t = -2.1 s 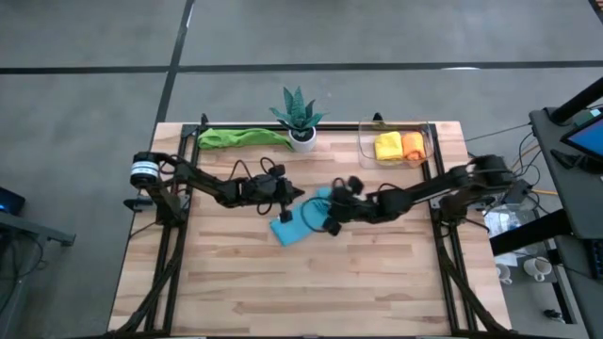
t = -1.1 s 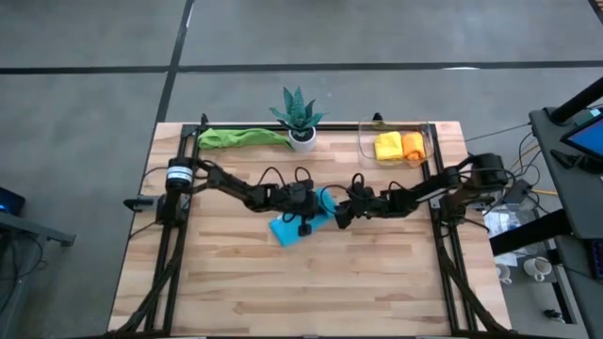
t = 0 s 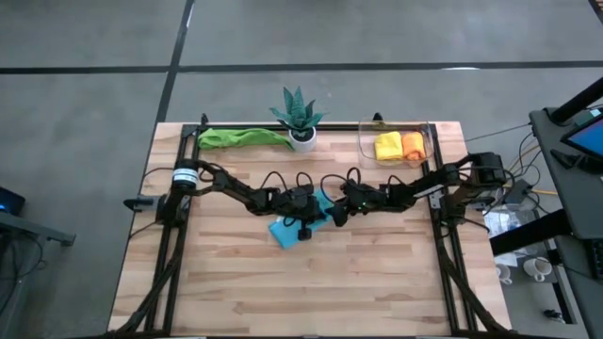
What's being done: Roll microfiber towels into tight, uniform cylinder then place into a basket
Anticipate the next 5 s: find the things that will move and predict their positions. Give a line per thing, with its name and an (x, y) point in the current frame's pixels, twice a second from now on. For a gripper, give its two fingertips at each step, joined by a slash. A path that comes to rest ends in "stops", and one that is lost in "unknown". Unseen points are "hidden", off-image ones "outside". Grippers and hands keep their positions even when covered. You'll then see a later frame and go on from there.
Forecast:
blue microfiber towel: (303, 218) (303, 218) (307, 215) (310, 212) (314, 210) (313, 215) (311, 220) (309, 223) (307, 226) (305, 228) (304, 229)
robot's left gripper: (324, 218)/(324, 218) (323, 218)/(323, 218) (324, 216)/(324, 216) (313, 213)/(313, 213) (313, 213)/(313, 213) (312, 218)/(312, 218) (310, 229)/(310, 229) (312, 221)/(312, 221) (309, 191)/(309, 191) (326, 187)/(326, 187) (325, 197)/(325, 197)
robot's right gripper: (325, 210)/(332, 203) (325, 210)/(329, 207) (330, 209)/(330, 209) (338, 199)/(338, 199) (339, 198)/(339, 198) (332, 204)/(332, 204) (334, 205)/(335, 205) (333, 208)/(333, 208) (328, 215)/(328, 215) stops

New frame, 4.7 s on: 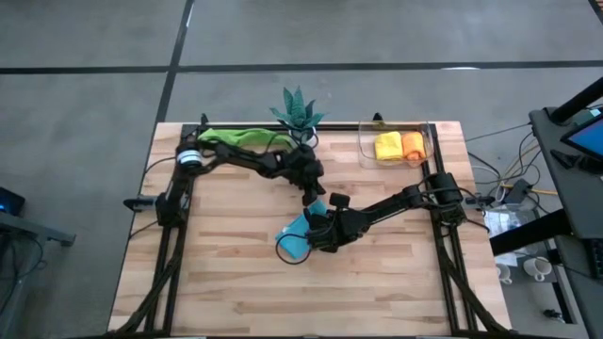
robot's left gripper: (325, 192)/(325, 192) (323, 205)/(323, 205) (320, 207)/(320, 207) (317, 211)/(317, 211) (309, 214)/(309, 214) stops

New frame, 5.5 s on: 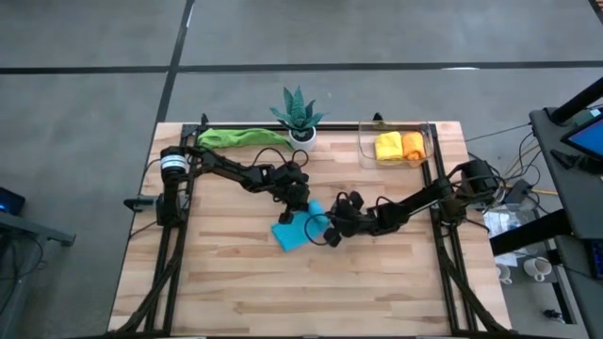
robot's left gripper: (309, 210)/(309, 210) (309, 210)/(309, 210) (309, 210)/(309, 210) (309, 210)/(309, 210) (301, 197)/(301, 197) (313, 211)/(313, 211) (313, 216)/(313, 216) (313, 213)/(313, 213) (312, 199)/(312, 199) (315, 210)/(315, 210) (310, 222)/(310, 222)
robot's right gripper: (325, 213)/(325, 213) (319, 217)/(319, 217) (314, 219)/(314, 219) (314, 225)/(315, 225) (315, 227)/(315, 227) (316, 227)/(316, 227) (316, 227)/(316, 227) (318, 229)/(318, 228) stops

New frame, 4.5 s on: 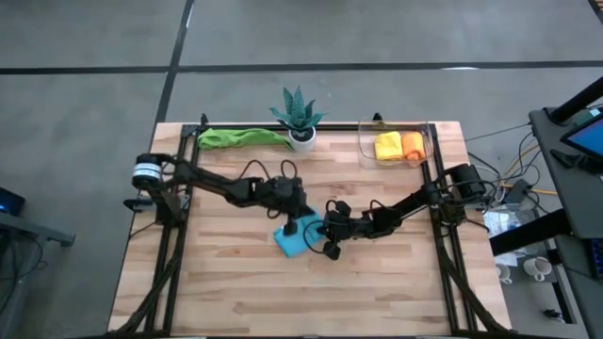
robot's left gripper: (315, 210)/(315, 210) (310, 222)/(310, 222) (307, 217)/(307, 217) stops
robot's right gripper: (319, 232)/(319, 232) (319, 232)/(319, 232) (319, 232)/(319, 232) (323, 232)/(323, 232) (322, 212)/(322, 212) (312, 210)/(312, 210) (313, 215)/(313, 215) (319, 228)/(319, 228) (329, 233)/(329, 233) (326, 225)/(329, 221) (319, 222)/(326, 216)

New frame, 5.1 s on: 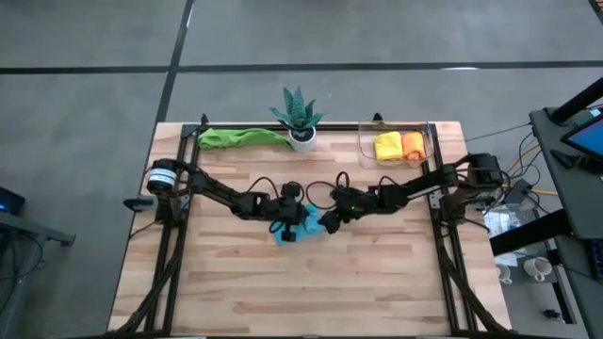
blue microfiber towel: (298, 224) (298, 224) (299, 223) (311, 221) (329, 218) (333, 218) (333, 219) (332, 220) stops
robot's left gripper: (308, 213)/(308, 213) (309, 215)/(309, 215) (311, 211)/(311, 211) (315, 204)/(315, 204) (321, 215)/(321, 215) (334, 221)/(334, 221) (330, 221)/(330, 221) (339, 213)/(339, 213) (340, 216)/(340, 216) stops
robot's right gripper: (318, 222)/(326, 216) (311, 222)/(319, 217) (312, 223)/(317, 220) (323, 223)/(323, 222) (352, 213)/(352, 213) (349, 215)/(349, 215) (347, 217)/(347, 217) (348, 216)/(348, 216) (345, 216)/(345, 216) (342, 218)/(342, 218) (341, 220)/(341, 220)

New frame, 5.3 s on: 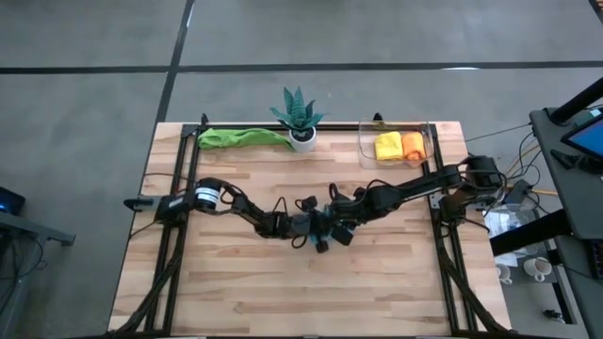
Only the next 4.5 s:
blue microfiber towel: (327, 223) (325, 223) (323, 222) (322, 222) (321, 221) (319, 220) (318, 220) (316, 220) stops
robot's left gripper: (337, 220)/(337, 220) (337, 219)/(337, 219) (337, 218)/(337, 218) (334, 217)/(334, 217) (332, 216)/(333, 221) (328, 214)/(331, 226) (326, 213)/(328, 225) (319, 209)/(321, 223) (315, 208)/(317, 218) (301, 212)/(301, 212)
robot's right gripper: (342, 221)/(342, 220) (337, 223)/(337, 223) (331, 222)/(331, 222) (329, 220)/(329, 220) stops

